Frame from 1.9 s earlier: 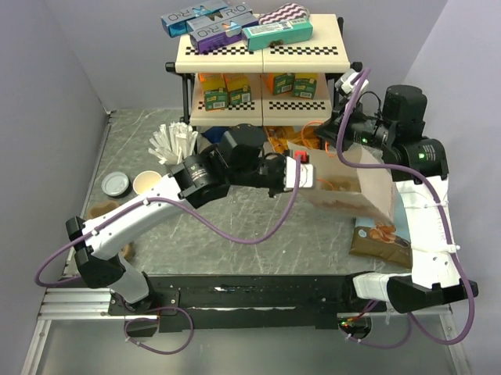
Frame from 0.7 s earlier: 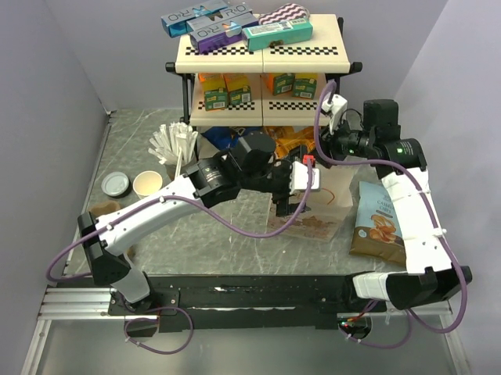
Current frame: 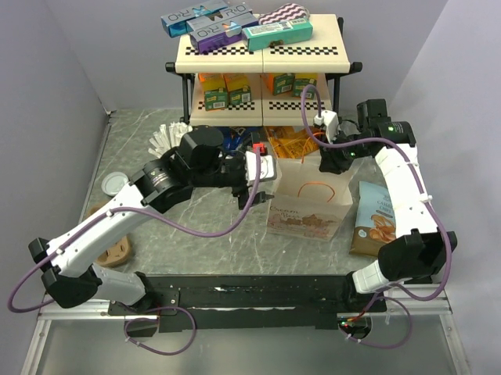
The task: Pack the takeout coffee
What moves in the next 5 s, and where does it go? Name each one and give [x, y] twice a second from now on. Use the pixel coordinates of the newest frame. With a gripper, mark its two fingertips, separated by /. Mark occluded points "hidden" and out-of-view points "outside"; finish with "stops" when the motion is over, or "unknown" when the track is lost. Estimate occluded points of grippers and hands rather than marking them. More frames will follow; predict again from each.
paper bag with orange handles: [311, 201] [302, 193] [302, 205] [302, 209] [302, 205] stops
white lidded coffee cup: hidden hidden hidden [221, 173] [221, 173] [221, 173] [221, 173] [220, 175] [220, 177] [219, 181] [230, 178]
brown cardboard cup carrier: hidden [301, 186] [297, 204] [295, 216] hidden hidden hidden hidden hidden hidden hidden
robot's left gripper: [270, 160]/[274, 196] [243, 147]/[254, 181] [243, 148]/[254, 181] [218, 147]/[235, 175] [213, 151]/[224, 178] [219, 152]/[226, 174] [220, 151]/[226, 172] [220, 155]/[225, 176] [219, 155]/[224, 174] [218, 163]/[223, 180] [222, 159]/[227, 180]
robot's right gripper: [320, 169]/[323, 166] [320, 177]/[320, 177] [312, 187]/[312, 187] [313, 180]/[313, 180] [312, 187]/[316, 175] [313, 188]/[320, 169] [313, 189]/[320, 171] [312, 189]/[319, 171] [311, 189]/[319, 171] [311, 187]/[319, 170] [314, 184]/[322, 167]

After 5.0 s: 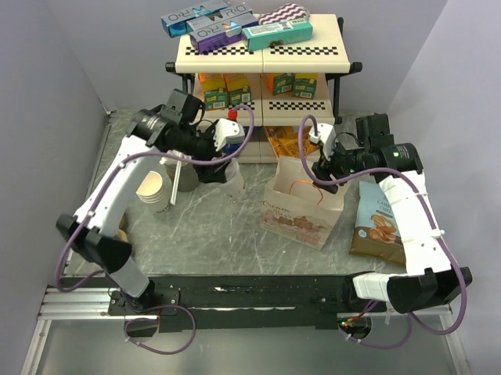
paper bag with orange handles: [302, 204] [303, 204] [303, 203] [303, 203] [301, 203] [299, 193] [297, 188] [292, 194] [299, 189] [295, 193] [301, 197]
white lidded coffee cup: [231, 177] [235, 167] [239, 146] [251, 137] [265, 146] [269, 152] [270, 158] [277, 173] [292, 180] [297, 190] hidden
robot's left gripper: [222, 159]/[227, 180] [224, 149]/[229, 173] [223, 126]/[231, 154] [232, 123]/[240, 153] [249, 121]/[258, 150] [252, 141]/[258, 171] [250, 136]/[257, 167] [263, 156]/[265, 186] [282, 163]/[282, 193] [290, 174]/[287, 202] [293, 193]/[286, 219]
robot's right gripper: [314, 184]/[322, 167] [318, 171]/[328, 154] [325, 177]/[331, 165] [329, 174]/[330, 172] [323, 171]/[323, 171] [317, 166]/[317, 166] [316, 155]/[316, 155] [312, 161]/[312, 161] [309, 163]/[309, 163] stops

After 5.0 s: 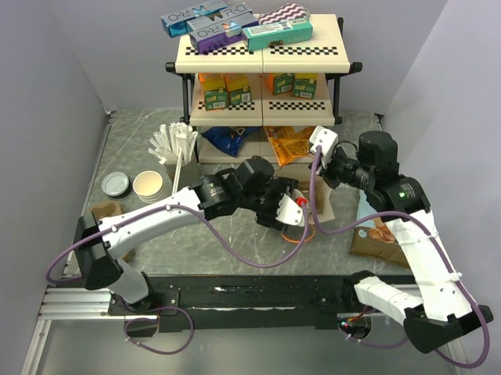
paper bag with orange handles: [301, 196] [294, 201] [296, 194] [293, 199] [291, 201] [289, 200] [288, 201] [287, 202] [285, 201] stops
brown cardboard cup carrier: [299, 198] hidden [297, 190] [293, 196] [290, 198] [289, 199] [288, 199] hidden hidden hidden hidden
robot's left gripper: [293, 193]/[286, 219] [292, 189]/[287, 214] [293, 186]/[286, 211] [289, 190]/[283, 214] [293, 190]/[287, 213] [296, 186]/[292, 210] [295, 186]/[293, 210] [298, 189]/[295, 212] [299, 187]/[295, 211] [295, 182]/[292, 207] [298, 187]/[294, 212]
robot's right gripper: [309, 165]/[309, 165] [308, 172]/[308, 172] [312, 155]/[312, 155] [309, 171]/[309, 171] [307, 174]/[307, 174] [307, 172]/[307, 172] [307, 172]/[307, 172] [304, 177]/[304, 177] stops

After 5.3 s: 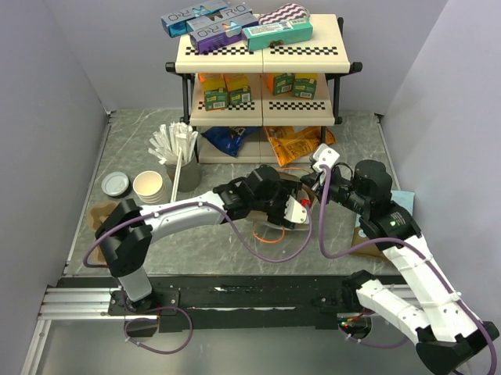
paper bag with orange handles: [283, 201] [287, 198] [295, 189] [297, 180] [298, 179] [298, 179] [298, 178] [297, 175] [297, 171] stops
white lidded coffee cup: hidden hidden hidden hidden hidden hidden [310, 187] [310, 182] [309, 178] stops
robot's left gripper: [298, 191]/[293, 215] [301, 190]/[296, 213] [309, 183]/[304, 206] [312, 177]/[308, 199] [312, 174]/[309, 197] [312, 172]/[310, 199] [315, 168]/[313, 196] [313, 159]/[312, 187] [314, 148]/[314, 177] [314, 131]/[316, 160] [314, 94]/[322, 128]
robot's right gripper: [301, 178]/[301, 178] [303, 175]/[303, 175] [300, 168]/[313, 156] [315, 145]/[334, 131] [320, 140]/[341, 127] [321, 141]/[342, 128] [321, 142]/[343, 130] [323, 141]/[344, 129] [326, 133]/[349, 121] [330, 125]/[353, 114] [332, 128]/[354, 118]

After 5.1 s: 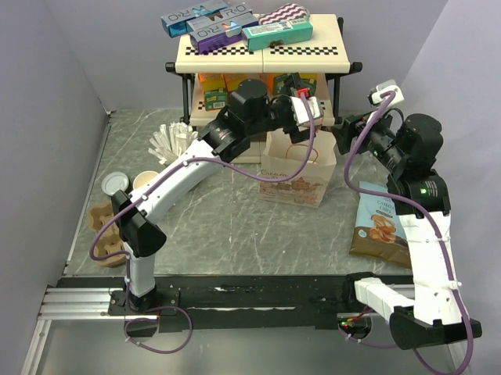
white wrapped straw: [178, 170] [178, 170] [178, 170] [178, 170] [178, 170] [178, 169] [180, 169] [175, 174] [168, 181] [210, 151] [266, 118]
robot's left gripper: [312, 90]/[321, 124] [295, 70]/[311, 103] [236, 86]/[258, 119] [168, 95]/[193, 112] [170, 155]/[187, 165] [171, 175]/[186, 181] [175, 176]/[185, 179] [178, 179]/[178, 179] [168, 182]/[168, 182] [197, 159]/[197, 159] [273, 121]/[273, 121]
robot's right gripper: [333, 126]/[355, 116] [335, 122]/[358, 112] [336, 126]/[360, 116] [328, 135]/[350, 124] [326, 138]/[347, 128] [325, 140]/[346, 130] [325, 142]/[347, 131] [325, 142]/[347, 131] [325, 142]/[346, 131] [328, 137]/[350, 127] [337, 134]/[362, 125]

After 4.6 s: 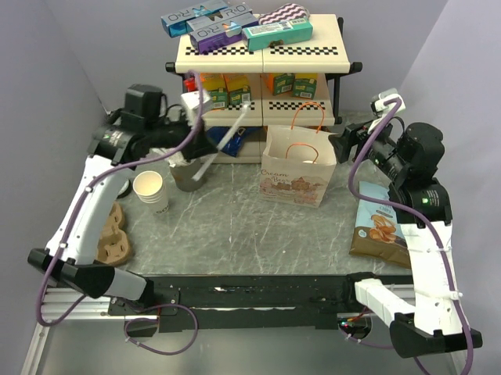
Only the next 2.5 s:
white wrapped straw: [222, 143] [280, 111] [297, 108] hidden hidden hidden
robot's left gripper: [219, 149]/[219, 149] [282, 116]/[282, 116] [298, 111]/[298, 111] [285, 110]/[295, 124] [206, 88]/[232, 111] [138, 89]/[171, 95]
robot's right gripper: [331, 135]/[354, 125] [341, 133]/[366, 125] [344, 133]/[370, 126] [342, 136]/[369, 128] [346, 144]/[378, 138] [346, 138]/[378, 133]

